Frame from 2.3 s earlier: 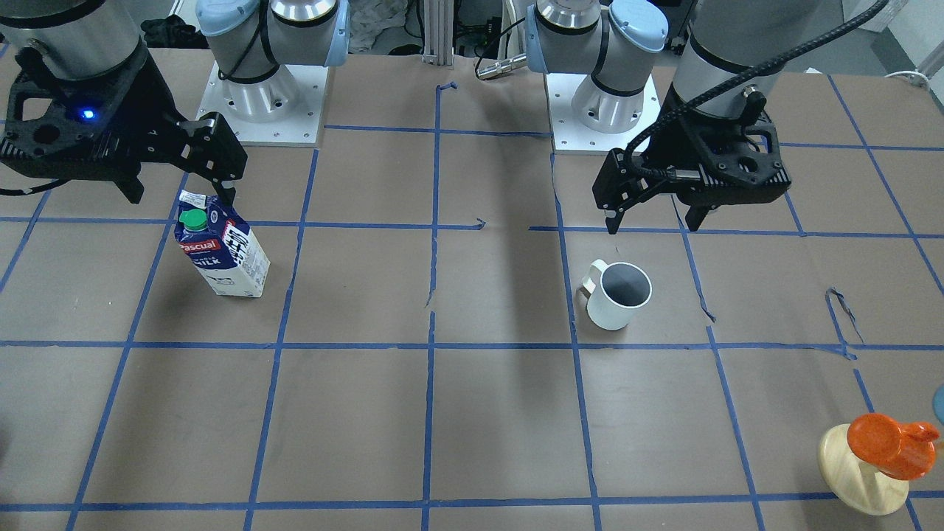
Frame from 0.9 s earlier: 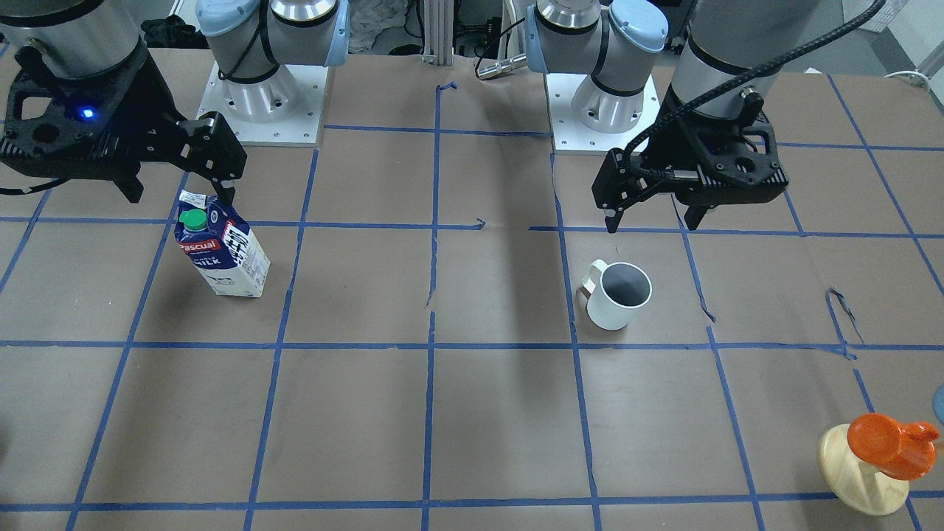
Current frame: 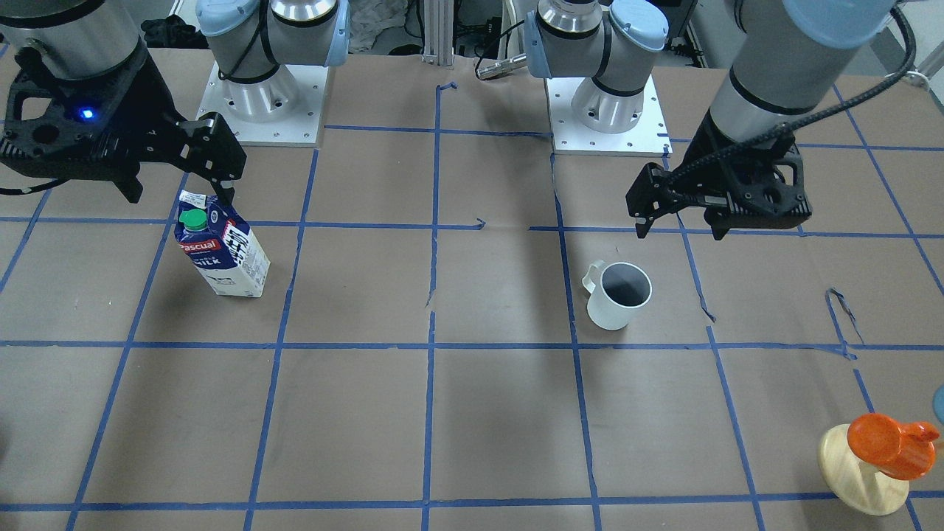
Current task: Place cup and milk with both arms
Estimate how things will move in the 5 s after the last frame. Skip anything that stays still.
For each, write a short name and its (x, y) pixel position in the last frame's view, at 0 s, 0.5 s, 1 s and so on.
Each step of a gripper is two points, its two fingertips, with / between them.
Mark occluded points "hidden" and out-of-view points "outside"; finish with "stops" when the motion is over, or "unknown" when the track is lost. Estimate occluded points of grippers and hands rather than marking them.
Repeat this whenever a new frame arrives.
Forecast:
white mug: (617, 295) (617, 295) (617, 295) (616, 295) (615, 295) (610, 312) (558, 355) (499, 402) (455, 424) (428, 423) (434, 397)
robot's left gripper: (708, 233)/(639, 233) (690, 262)/(632, 260) (672, 274)/(621, 273) (663, 287)/(620, 286) (643, 292)/(637, 292) (644, 307)/(642, 307) (603, 347)/(600, 347) (524, 405)/(521, 405) (480, 426)/(477, 426) (456, 411)/(453, 412) (443, 399)/(440, 399)

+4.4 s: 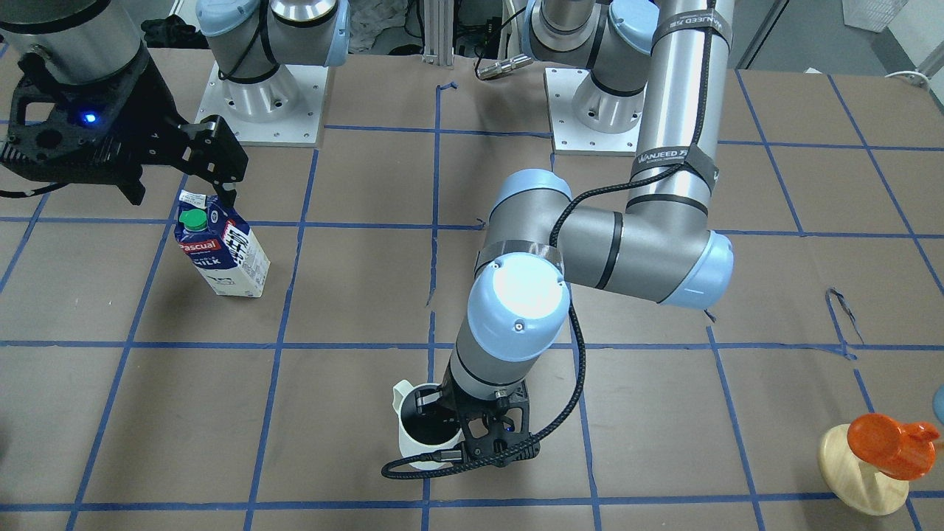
white mug: (428, 426) (433, 401) (438, 376) (439, 355) (438, 343) stops
robot's left gripper: (458, 414)/(455, 414) (444, 402)/(441, 402) (461, 375)/(458, 375) (474, 344)/(471, 344) (467, 336)/(464, 336) (465, 337)/(462, 337) (478, 338)/(454, 339) (602, 297)/(533, 292) (662, 255)/(588, 250) (678, 232)/(604, 228) (678, 229)/(604, 225)
robot's right gripper: (227, 201)/(144, 197) (227, 201)/(143, 198) (230, 204)/(146, 201) (229, 206)/(146, 203) (231, 206)/(149, 204) (233, 207)/(154, 207) (235, 202)/(159, 204) (227, 204)/(159, 207) (226, 211)/(166, 211) (225, 220)/(185, 219) (210, 223)/(187, 222)

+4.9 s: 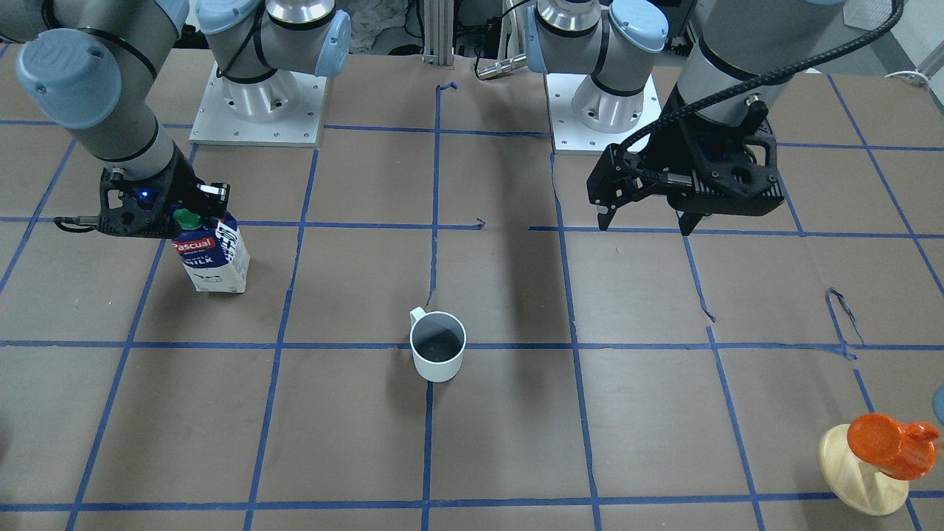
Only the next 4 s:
blue and white milk carton: (211, 248) (225, 275) (239, 302) (314, 314) (368, 322) stops
robot's right gripper: (215, 222)/(189, 221) (202, 234)/(177, 232) (269, 285)/(242, 284) (355, 304)/(330, 303) (376, 299)/(352, 299) (376, 297)/(334, 296) (305, 230)/(229, 222) (248, 168)/(168, 158) (248, 161)/(167, 152)

